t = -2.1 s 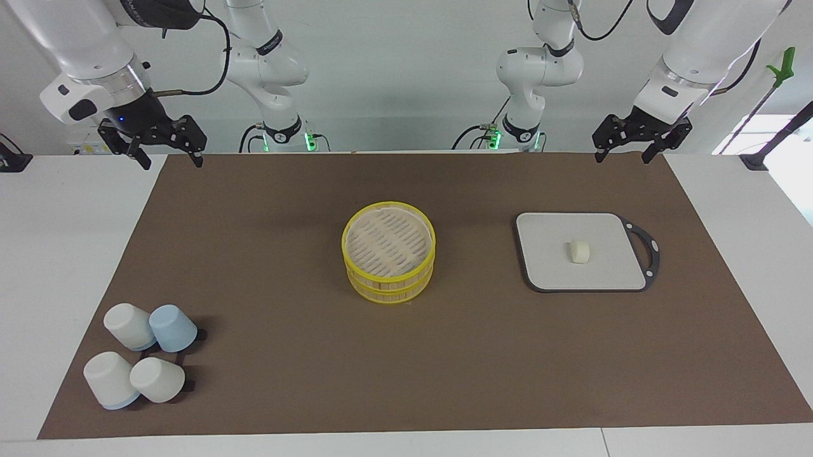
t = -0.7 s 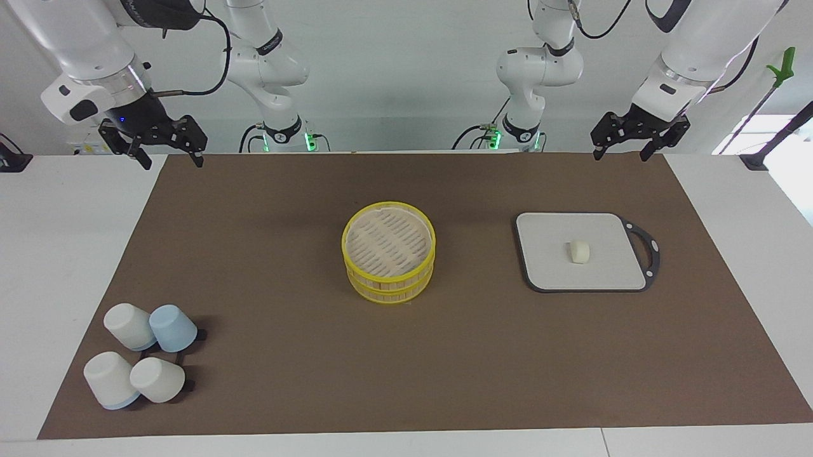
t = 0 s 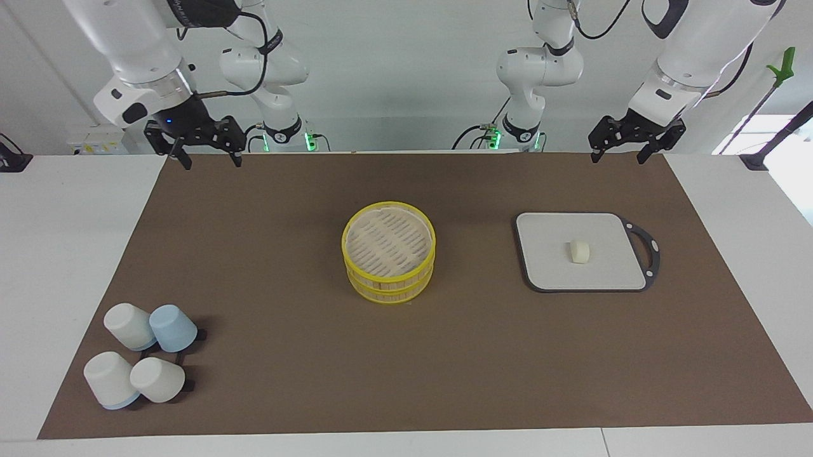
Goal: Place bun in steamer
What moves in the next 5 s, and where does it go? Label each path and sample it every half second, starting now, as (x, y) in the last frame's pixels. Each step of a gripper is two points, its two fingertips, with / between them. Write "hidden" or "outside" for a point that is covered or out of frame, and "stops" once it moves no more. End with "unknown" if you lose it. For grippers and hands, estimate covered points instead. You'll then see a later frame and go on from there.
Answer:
robot's left gripper: (597, 160)/(639, 161) (593, 177)/(632, 176) (588, 203)/(624, 202) (576, 228)/(611, 227) (565, 246)/(597, 246) (562, 251)/(595, 251) (561, 255)/(592, 255) (558, 253)/(589, 253) (561, 252)/(589, 252) (569, 254)/(579, 254) (575, 255)/(580, 255)
robot's right gripper: (194, 167)/(240, 165) (261, 171)/(304, 170) (331, 190)/(372, 190) (377, 204)/(416, 205) (411, 222)/(449, 224) (410, 243)/(447, 243) (411, 239)/(447, 237) (412, 235)/(447, 232) stops

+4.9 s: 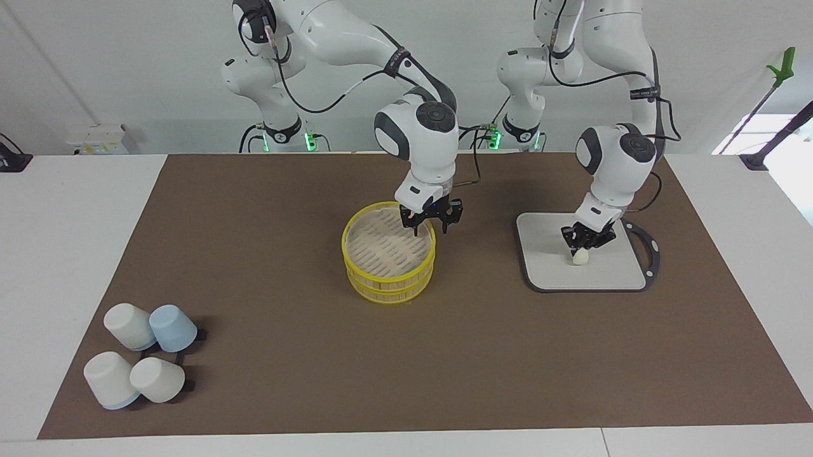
small white bun: (581, 255) (580, 250) (576, 237) (572, 232) (570, 232) (559, 230) (511, 223) (456, 218) (411, 224) (396, 242) (396, 251)
yellow-rimmed bamboo steamer lid: (389, 245) (388, 245) (388, 245) (387, 244) (379, 242) (345, 242) (294, 239) (262, 243) (237, 249) stops
robot's left gripper: (574, 255)/(579, 255) (578, 250)/(583, 250) (565, 235)/(572, 234) (564, 232)/(571, 232) (563, 232)/(570, 232) (553, 231)/(560, 230) (499, 222)/(506, 221) (448, 214)/(455, 213) (401, 225)/(408, 225) (390, 244)/(396, 243) (391, 254)/(398, 253)
robot's right gripper: (416, 234)/(443, 232) (416, 236)/(440, 233) (429, 237)/(433, 236) (429, 238)/(432, 237) (424, 236)/(427, 235) (391, 230)/(394, 230) (345, 227)/(349, 226) (317, 230)/(321, 229) (290, 232)/(294, 231) stops

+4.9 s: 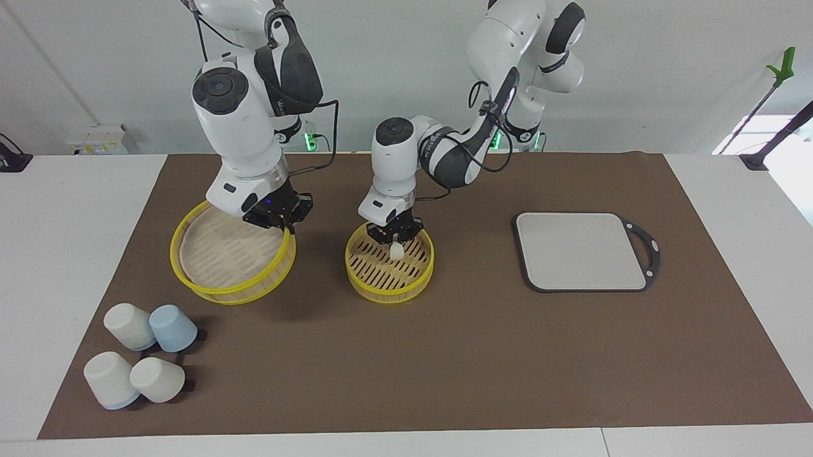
yellow-rimmed bamboo steamer lid: (232, 250) (231, 250) (231, 250) (231, 250) (236, 251) (265, 243) (309, 237) (359, 235) (383, 239) (391, 242) (388, 248)
robot's left gripper: (391, 251)/(398, 251) (387, 258)/(400, 256) (373, 253)/(407, 250) (385, 247)/(420, 242) (415, 235)/(452, 231) (469, 243)/(508, 240) (531, 251)/(570, 247) (591, 242)/(629, 235) (600, 224)/(639, 217) (590, 200)/(629, 193) (594, 183)/(633, 179)
robot's right gripper: (288, 233)/(292, 232) (286, 233)/(290, 232) (286, 233)/(290, 232) (286, 233)/(290, 232) (291, 233)/(295, 232) (314, 230)/(318, 229) (363, 222)/(367, 221) (407, 225)/(410, 224) (433, 237)/(436, 236) (435, 236)/(439, 236) (432, 244)/(435, 244)

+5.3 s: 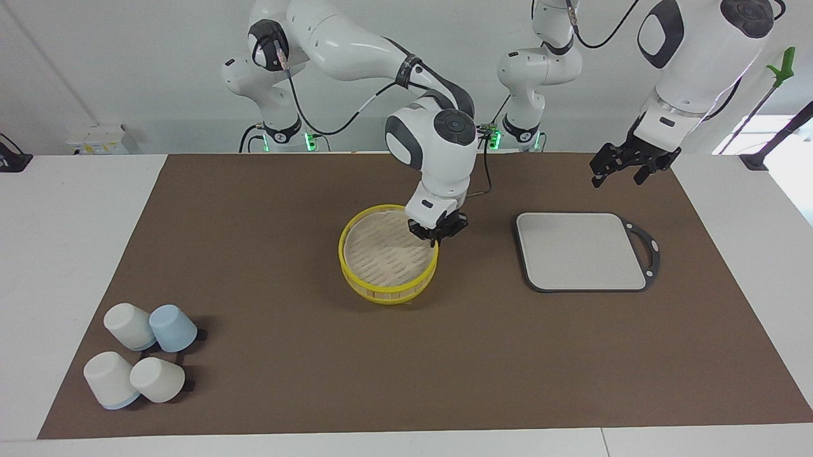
robot's right gripper: (432, 246)/(436, 245) (431, 244)/(434, 244) (435, 242)/(438, 241) (435, 246)/(439, 246) (431, 243)/(435, 242) (430, 241)/(434, 240) (431, 240)/(435, 240) (432, 240)/(435, 240) (423, 241)/(440, 239) (407, 240)/(443, 238) (345, 233)/(387, 235)

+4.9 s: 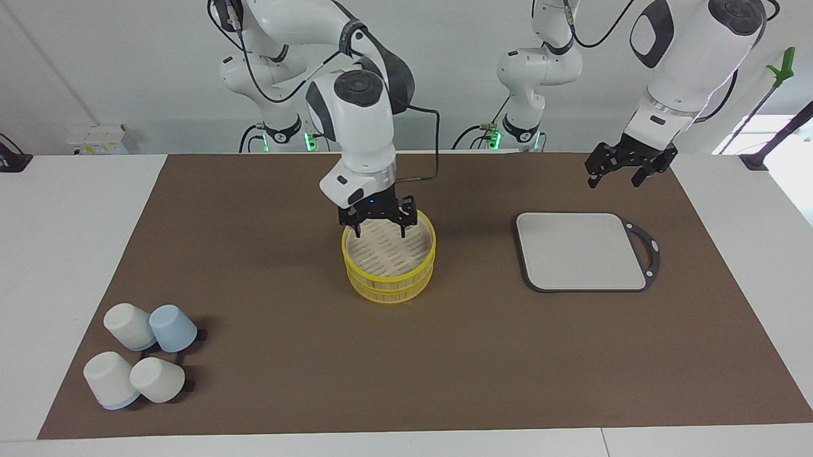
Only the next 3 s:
robot's right gripper: (360, 235)/(401, 236) (277, 232)/(319, 237) (205, 198)/(249, 203) (195, 185)/(238, 189) (173, 177)/(217, 182) (165, 171)/(209, 175) (170, 172)/(214, 176)

